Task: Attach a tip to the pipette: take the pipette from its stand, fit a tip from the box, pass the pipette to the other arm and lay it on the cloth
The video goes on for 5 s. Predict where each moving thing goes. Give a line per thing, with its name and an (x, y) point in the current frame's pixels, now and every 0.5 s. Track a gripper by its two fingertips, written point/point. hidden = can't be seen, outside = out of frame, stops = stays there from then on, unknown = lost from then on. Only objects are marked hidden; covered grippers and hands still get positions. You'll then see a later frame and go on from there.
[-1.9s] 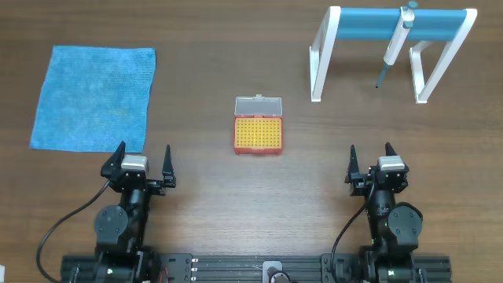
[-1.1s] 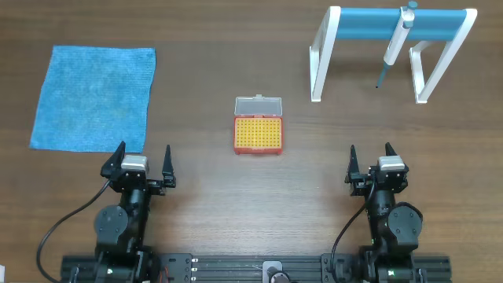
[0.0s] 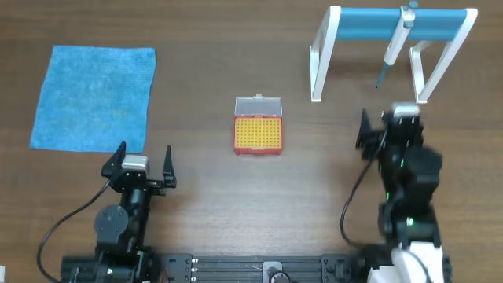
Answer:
white and blue pipette: (398, 41) (398, 41) (397, 37) (363, 56) (329, 76) (295, 95) (260, 109) (264, 105) (264, 105) (258, 107) (255, 112)
right gripper: (364, 108)/(398, 107) (377, 40)/(409, 39) (387, 47)/(399, 48) (349, 62)/(364, 61) (312, 78)/(328, 74) (274, 93)/(292, 86) (245, 119)/(261, 112) (248, 113)/(265, 109) (249, 112)/(265, 108) (244, 117)/(260, 112) (243, 121)/(258, 115)

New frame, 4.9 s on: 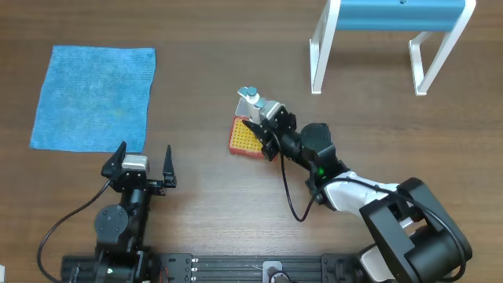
white and blue pipette: (255, 112) (259, 115) (247, 117) (242, 117) (244, 114) (229, 133) (225, 143) (223, 145) (190, 138) (89, 112) (70, 64)
red tip box with clear lid: (257, 129) (265, 134) stops
yellow pipette tip: hidden hidden (266, 169) (257, 175) (251, 182) (247, 207) (247, 217) (246, 220) (221, 209) (124, 175) (67, 109)
left gripper: (124, 141)/(169, 145) (124, 141)/(169, 145) (124, 141)/(169, 145) (124, 141)/(169, 145) (167, 150)/(179, 145) (203, 136)/(209, 142) (222, 132)/(227, 137) (231, 130)/(236, 130) (192, 119)/(197, 117) (77, 100)/(89, 96) (63, 52)/(78, 51)
right gripper: (242, 120)/(258, 115) (246, 124)/(261, 118) (239, 137)/(251, 131) (230, 141)/(241, 137) (228, 140)/(237, 140) (219, 162)/(226, 159) (217, 173)/(223, 167) (222, 172)/(227, 164) (256, 149)/(259, 138) (301, 142)/(307, 144) (291, 140)/(296, 143)

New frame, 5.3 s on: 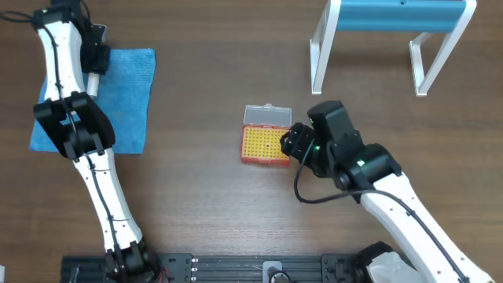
left gripper: (87, 68)/(102, 69) (75, 64)/(110, 68) (24, 33)/(66, 33) (83, 193)/(132, 182) (110, 175)/(147, 163) (128, 166)/(163, 159) (129, 144)/(164, 142) stops
right gripper: (281, 140)/(285, 144) (276, 124)/(281, 132) (323, 114)/(326, 134) (409, 244)/(453, 232) (401, 235)/(444, 227) (405, 233)/(449, 227) (405, 233)/(449, 227) (408, 229)/(452, 223) (399, 187)/(441, 185) (377, 135)/(414, 141) (369, 141)/(405, 146)

